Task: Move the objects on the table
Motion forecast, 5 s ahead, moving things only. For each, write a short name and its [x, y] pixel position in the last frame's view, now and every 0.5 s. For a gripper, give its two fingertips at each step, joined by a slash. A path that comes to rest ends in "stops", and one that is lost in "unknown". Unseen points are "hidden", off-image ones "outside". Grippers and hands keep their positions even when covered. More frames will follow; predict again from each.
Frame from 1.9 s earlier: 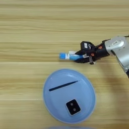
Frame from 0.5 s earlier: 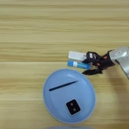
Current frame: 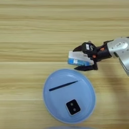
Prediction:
black tweezers: [63, 86] [63, 86] [63, 86] [63, 86] [63, 86] [63, 86] [63, 86] [63, 86] [63, 86] [64, 84] [65, 73]
black two-finger gripper: [73, 51]/[74, 69] [69, 52]/[71, 73] [65, 60]/[69, 83] [65, 67]/[70, 89] [65, 73]/[70, 94] [64, 76]/[70, 97] [63, 78]/[68, 95] [63, 80]/[67, 93] [64, 83]/[67, 90] [66, 83]/[66, 85] [67, 71]/[67, 74]

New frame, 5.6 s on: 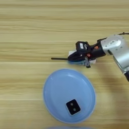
black tweezers: [67, 59] [76, 59] [84, 61] [88, 71] [89, 71] stops
black two-finger gripper: [68, 58]/[68, 60] [77, 58]/[77, 60] [85, 60]/[85, 62] [89, 70]/[89, 72] [90, 70]/[90, 73] [89, 67]/[88, 74] [84, 62]/[85, 76] [79, 56]/[82, 77] [75, 65]/[82, 90] [73, 75]/[82, 102] [72, 81]/[81, 107]

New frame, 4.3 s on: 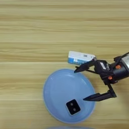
small square box with black insert: [73, 107] [73, 107] [73, 107] [73, 108] [73, 108] [72, 107] [72, 106] [71, 102] [70, 94] [75, 66] [91, 57]
black two-finger gripper: [74, 73]/[83, 99] [72, 79]/[81, 105] [71, 85]/[80, 111] [69, 89]/[78, 115] [68, 89]/[77, 115] [65, 91]/[74, 116] [65, 93]/[73, 114] [67, 93]/[72, 110] [67, 87]/[71, 101] [74, 60]/[74, 73] [91, 52]/[89, 63]

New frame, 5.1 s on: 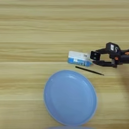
blue glue stick: [79, 62] [79, 62] [79, 62] [79, 62] [79, 62] [79, 62] [79, 62] [79, 62] [79, 62] [79, 63] [77, 64]
small square box with black insert: [94, 56] [102, 59] [104, 61] [105, 61] hidden hidden hidden hidden hidden hidden [105, 61]
black two-finger gripper: [94, 51]/[92, 62] [104, 54]/[100, 64] [104, 56]/[101, 66] [99, 50]/[96, 63] [93, 48]/[89, 64] [86, 46]/[83, 64] [84, 48]/[81, 67] [84, 52]/[81, 70] [83, 57]/[81, 74] [84, 60]/[82, 73] [83, 64]/[82, 72]

